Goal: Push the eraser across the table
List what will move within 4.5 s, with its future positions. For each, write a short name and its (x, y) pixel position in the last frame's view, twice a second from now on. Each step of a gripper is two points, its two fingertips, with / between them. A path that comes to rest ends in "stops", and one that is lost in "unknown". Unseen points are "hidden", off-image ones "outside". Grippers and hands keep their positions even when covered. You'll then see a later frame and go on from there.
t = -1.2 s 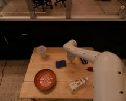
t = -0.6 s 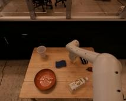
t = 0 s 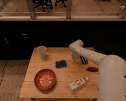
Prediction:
black striped eraser: (84, 60) (84, 60) (84, 60) (84, 60) (84, 60) (84, 60) (84, 60) (84, 60) (85, 59) (86, 59)
robot's right gripper: (74, 61)/(74, 61) (76, 59)/(76, 59) (77, 59)/(76, 59) (78, 59)/(78, 59) (78, 59)/(78, 59) (78, 59)/(78, 59) (78, 59)/(78, 58) (79, 59)/(79, 58) (80, 59)/(80, 58) (81, 58)/(81, 58)

